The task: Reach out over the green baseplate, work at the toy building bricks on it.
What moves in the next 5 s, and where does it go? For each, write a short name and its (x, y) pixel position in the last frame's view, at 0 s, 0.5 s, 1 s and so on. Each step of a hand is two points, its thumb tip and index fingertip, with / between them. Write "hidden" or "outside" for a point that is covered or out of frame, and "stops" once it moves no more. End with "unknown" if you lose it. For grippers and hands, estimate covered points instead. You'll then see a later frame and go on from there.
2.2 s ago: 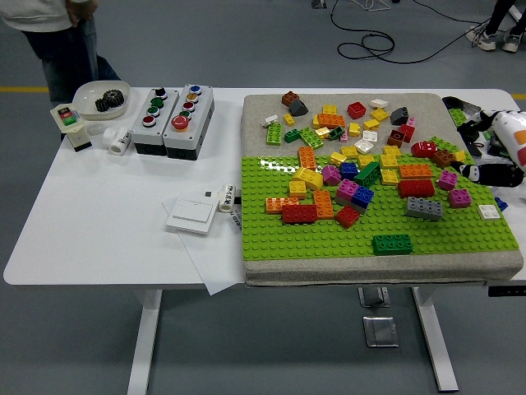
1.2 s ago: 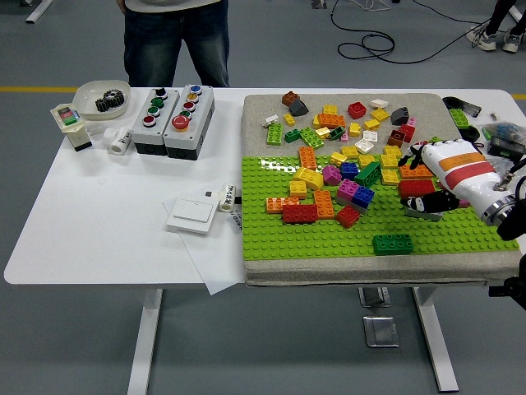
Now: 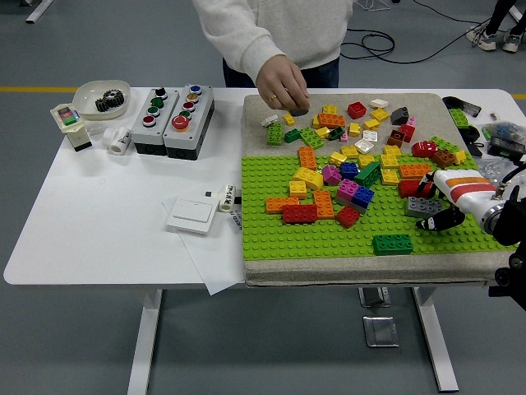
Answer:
gray 2x4 brick: (424, 209) (424, 209) (424, 209) (425, 208) (419, 204) (419, 200) (429, 201) (429, 202) (426, 202) (430, 203) (440, 215)
gray 2x4 brick: (353, 202) (353, 202) (358, 19) (348, 14) (351, 27) (362, 44) (384, 53) (393, 57) (395, 46) (378, 43) (366, 47)
pink 2x2 brick: (347, 190) (347, 190) (348, 17) (333, 13) (332, 30) (297, 70) hidden (379, 194) stops
blue 2x2 brick: (362, 197) (362, 195) (364, 15) (346, 13) (344, 28) (308, 72) hidden (358, 199) stops
white robot hand: (416, 224)/(417, 194) (417, 220)/(422, 196) (416, 217)/(426, 197) (415, 218)/(426, 197) (412, 213)/(422, 194) (414, 209)/(424, 189) (423, 211)/(434, 191) (424, 212)/(434, 192) (421, 212)/(432, 191) (424, 213)/(436, 193) (434, 226)/(445, 205)
human hand on the left: (302, 99)/(308, 108) (345, 183)/(344, 200) (348, 9)/(351, 29) (336, 2)/(334, 25) (337, 19)/(339, 40) (310, 61)/(304, 83) (350, 162)/(351, 177) (380, 182)/(383, 198) (386, 89)/(392, 114) (369, 34)/(374, 58) (359, 40)/(364, 59)
human hand on the right: outside (386, 61)/(384, 65) (376, 1)/(373, 44) (345, 2)/(339, 26) (344, 15)/(344, 41) (358, 32)/(355, 54) (378, 44)/(379, 63) (385, 49)/(387, 67) (390, 38)/(393, 57) (376, 32)/(381, 53) (366, 35)/(371, 56)

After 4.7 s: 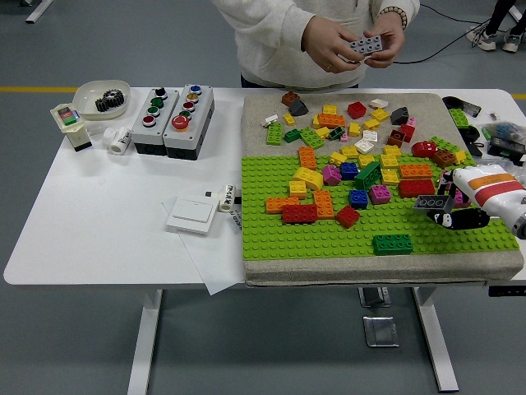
gray 2x4 brick: (434, 204) (445, 223) (441, 239) (431, 240) (425, 241) (438, 247) (448, 251) (448, 251) (448, 251) (384, 158) (334, 55)
gray 2x4 brick: (366, 46) (367, 48) (367, 48) (362, 49) (358, 51) (353, 52) (374, 111) (414, 199) (422, 207) stops
white robot hand: (427, 214)/(439, 194) (439, 234)/(450, 212) (437, 251)/(445, 229) (425, 248)/(431, 226) (413, 248)/(418, 227) (402, 240)/(409, 220) (404, 229)/(412, 208) (424, 215)/(431, 194) (463, 194)/(473, 173) (472, 189)/(486, 166) (456, 202)/(468, 179)
human hand on the left: (358, 39)/(363, 58) (359, 40)/(365, 60) (359, 40)/(365, 60) (354, 41)/(360, 62) (350, 43)/(355, 64) (346, 44)/(351, 64) (364, 101)/(370, 121) (404, 188)/(410, 207) (440, 210)/(433, 235) (371, 148)/(376, 166) (322, 66)/(324, 73)
human hand on the right: (366, 34)/(371, 56) (366, 35)/(372, 57) (366, 36)/(372, 58) (361, 37)/(366, 59) (357, 39)/(362, 60) (353, 39)/(358, 61) (380, 52)/(381, 74) (409, 66)/(405, 79) (424, 68)/(416, 77) (419, 67)/(412, 77) (330, 47)/(331, 67)

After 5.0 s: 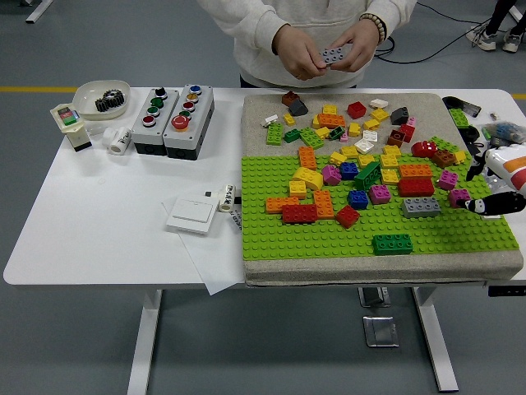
gray 2x4 brick: (334, 55) (334, 50) (309, 39) (280, 110) (270, 161) stops
gray 2x4 brick: (422, 207) (422, 207) (422, 207) (422, 207) (422, 207) (422, 207) (422, 207) (422, 208) (419, 206) (411, 212) (401, 229)
white robot hand: (456, 202)/(468, 179) (410, 218)/(415, 190) (404, 217)/(408, 189) (408, 216)/(410, 189) (410, 218)/(411, 191) (412, 219)/(412, 194) (411, 218)/(414, 196) (409, 217)/(417, 196) (409, 215)/(417, 194) (401, 222)/(407, 201) (391, 240)/(393, 218)
human hand on the left: (322, 66)/(324, 73) (304, 47)/(308, 58) (302, 33)/(306, 50) (274, 98)/(271, 115) (256, 134)/(252, 150) (232, 67)/(233, 72) outside (221, 7)/(219, 11) stops
human hand on the right: (330, 47)/(331, 67) (333, 41)/(340, 58) (307, 29)/(315, 47) (351, 54)/(350, 62) (381, 69)/(372, 70) outside outside outside outside outside outside

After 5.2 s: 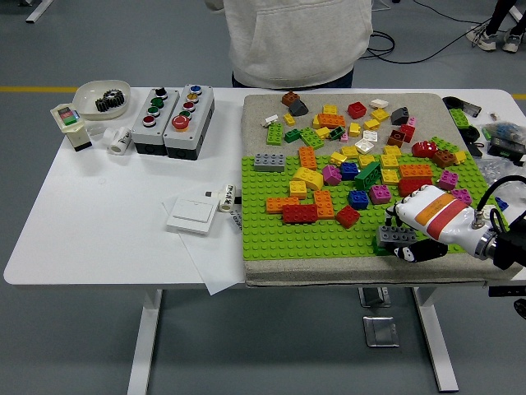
white robot hand: (387, 247)/(388, 225) (387, 248)/(387, 226) (386, 250)/(386, 228) (388, 249)/(388, 227) (389, 248)/(389, 225) (390, 248)/(389, 225) (390, 248)/(386, 224) (389, 249)/(382, 220) (386, 244)/(374, 203) (391, 241)/(384, 201) (392, 255)/(390, 228)

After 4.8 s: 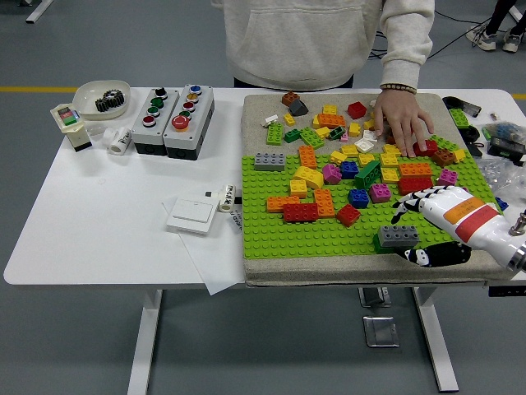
pink 2x2 brick: (447, 179) (447, 179) (447, 179) (447, 179) (447, 179) (447, 179) (447, 179) (447, 179) (436, 185) (430, 206) (430, 206)
white robot hand: (395, 251)/(392, 222) (387, 261)/(386, 237) (385, 263)/(384, 243) (384, 266)/(383, 246) (383, 269)/(382, 249) (383, 268)/(382, 249) (381, 267)/(382, 248) (410, 211)/(416, 191) (449, 185)/(456, 164) (467, 189)/(475, 167) (459, 200)/(468, 175)
human hand on the right: (379, 135)/(404, 156) (380, 136)/(404, 156) (380, 137)/(404, 156) (379, 137)/(404, 155) (379, 137)/(404, 155) (379, 137)/(404, 155) (380, 137)/(403, 153) (416, 157)/(430, 165) (421, 178)/(440, 181) (411, 199)/(432, 203) (378, 184)/(383, 200)

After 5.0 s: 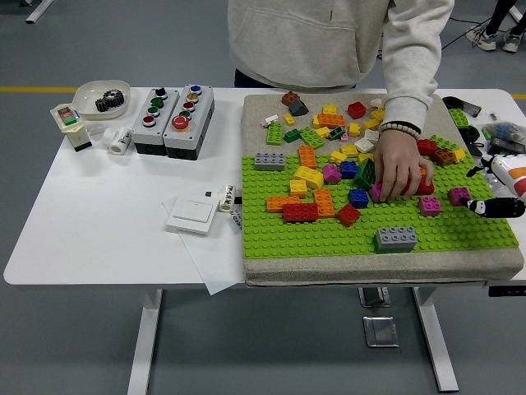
pink 2x2 brick: (380, 193) (397, 197) stops
pink 2x2 brick: (430, 206) (430, 206) (430, 206) (430, 206) (430, 206) (431, 208) (431, 208) (431, 206) (422, 203) (403, 215) (397, 227)
white robot hand: (459, 200)/(468, 175) (445, 207)/(450, 184) (436, 209)/(442, 185) (428, 215)/(433, 192) (423, 216)/(429, 194) (424, 219)/(431, 198) (423, 217)/(432, 199) (424, 214)/(433, 197) (415, 213)/(424, 193) (398, 225)/(404, 204) (393, 237)/(395, 215)
human hand on the right: (378, 184)/(383, 200) (391, 187)/(401, 202) (405, 154)/(419, 167) (388, 88)/(390, 91) (368, 60)/(371, 58) outside outside outside (376, 30)/(378, 27) (420, 115)/(430, 123) (452, 174)/(465, 191)

